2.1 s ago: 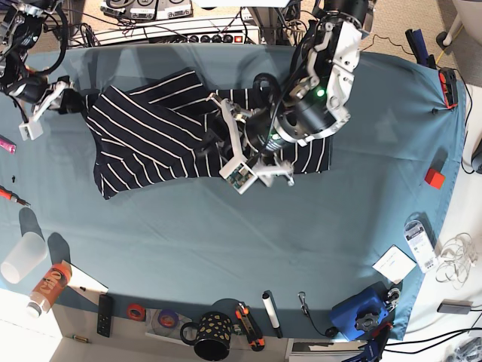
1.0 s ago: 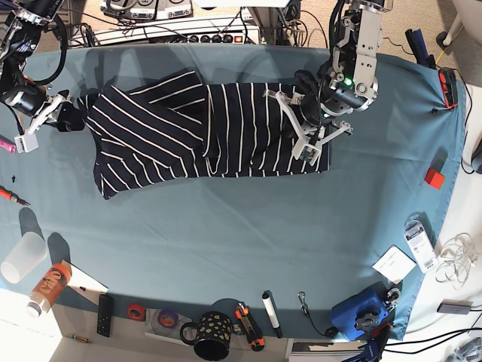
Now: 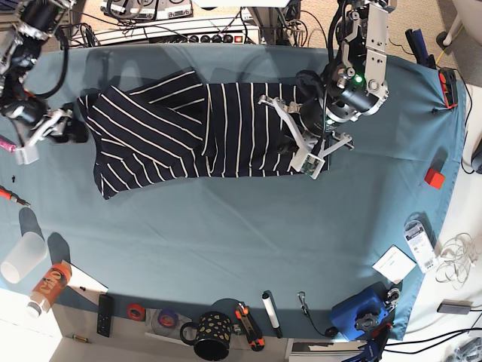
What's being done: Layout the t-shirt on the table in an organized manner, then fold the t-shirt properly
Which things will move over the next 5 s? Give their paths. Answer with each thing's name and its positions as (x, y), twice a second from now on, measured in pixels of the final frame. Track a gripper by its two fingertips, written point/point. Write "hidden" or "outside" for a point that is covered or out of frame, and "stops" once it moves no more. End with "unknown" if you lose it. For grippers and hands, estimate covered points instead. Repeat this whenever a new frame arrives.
navy striped t-shirt: (200, 134) (204, 133) (208, 132) (182, 133) (136, 136) (158, 140) (172, 142) stops
robot's left gripper: (280, 154)/(279, 153) (280, 153)/(279, 153) (280, 154)/(279, 154) (278, 151)/(277, 151) (281, 147)/(280, 147) (319, 152)/(319, 152) stops
robot's right gripper: (87, 132)/(70, 134) (133, 129)/(119, 131) (146, 129)/(137, 130) (85, 136)/(82, 136) (66, 145)/(63, 145) (109, 154)/(105, 157) (160, 144)/(157, 146) (174, 138)/(162, 148) (178, 145)/(166, 155) (164, 185)/(150, 193) (148, 147)/(137, 152)

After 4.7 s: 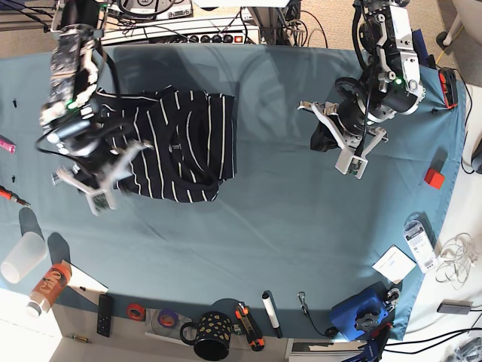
robot's left gripper: (316, 151)/(316, 151) (316, 151)/(316, 151) (317, 151)/(316, 151) (317, 152)/(316, 152) (317, 152)/(316, 152) (317, 152)/(316, 152) (326, 152)/(325, 151) (350, 146)/(350, 146) (346, 146)/(345, 146) (346, 146)/(345, 146) (372, 121)/(372, 121)
robot's right gripper: (129, 182)/(115, 187) (164, 132)/(154, 137) (169, 140)/(159, 149) (175, 90)/(166, 98) (169, 127)/(160, 135) (185, 156)/(176, 160) (144, 181)/(143, 181) (126, 158)/(125, 158) (175, 170)/(175, 170) (189, 154)/(175, 163) (144, 130)/(143, 130)

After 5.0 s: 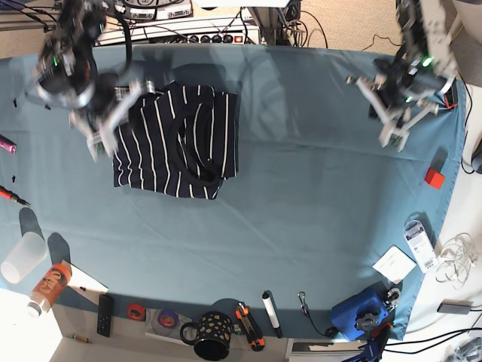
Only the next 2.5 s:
robot's left gripper: (372, 121)/(372, 121) (397, 59)/(397, 59) outside outside outside outside
robot's right gripper: (144, 130)/(143, 130) (149, 48)/(148, 48) outside outside outside outside

